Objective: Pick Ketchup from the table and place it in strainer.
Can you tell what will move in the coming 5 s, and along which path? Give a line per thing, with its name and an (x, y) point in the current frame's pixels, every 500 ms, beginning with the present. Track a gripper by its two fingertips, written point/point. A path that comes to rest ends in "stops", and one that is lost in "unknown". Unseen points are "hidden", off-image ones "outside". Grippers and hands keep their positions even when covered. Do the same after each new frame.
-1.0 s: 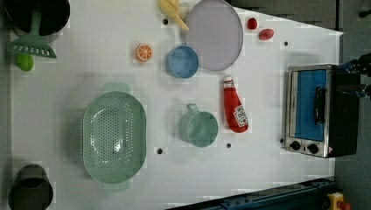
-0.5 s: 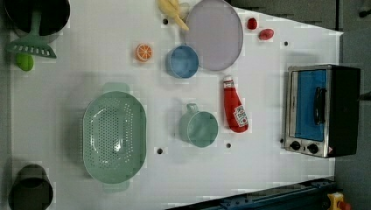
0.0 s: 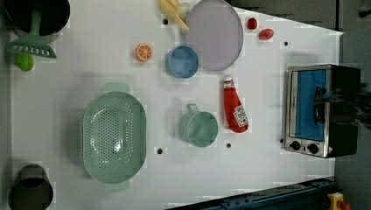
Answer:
red ketchup bottle: (235, 107) (235, 107) (235, 107) (235, 109) (252, 105) (273, 100) (308, 86) (258, 96) (164, 130) (123, 143) (108, 143)
black robot gripper: (315, 102)/(331, 121) (264, 113)/(285, 117) (249, 109)/(270, 110) (230, 116)/(249, 114) (241, 115)/(260, 114) (259, 113)/(279, 112) (288, 102)/(312, 103) (233, 112)/(258, 117) (142, 148)/(163, 153) (137, 148)/(158, 153) (190, 125)/(210, 130)

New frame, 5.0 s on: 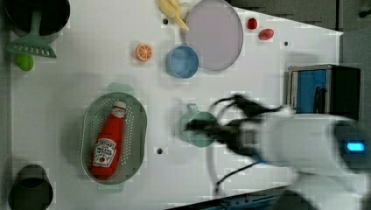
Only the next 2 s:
black robot gripper: (185, 126)/(205, 131) (245, 116)/(262, 130) (305, 106)/(318, 130) (335, 101)/(346, 130) (330, 102)/(342, 131)

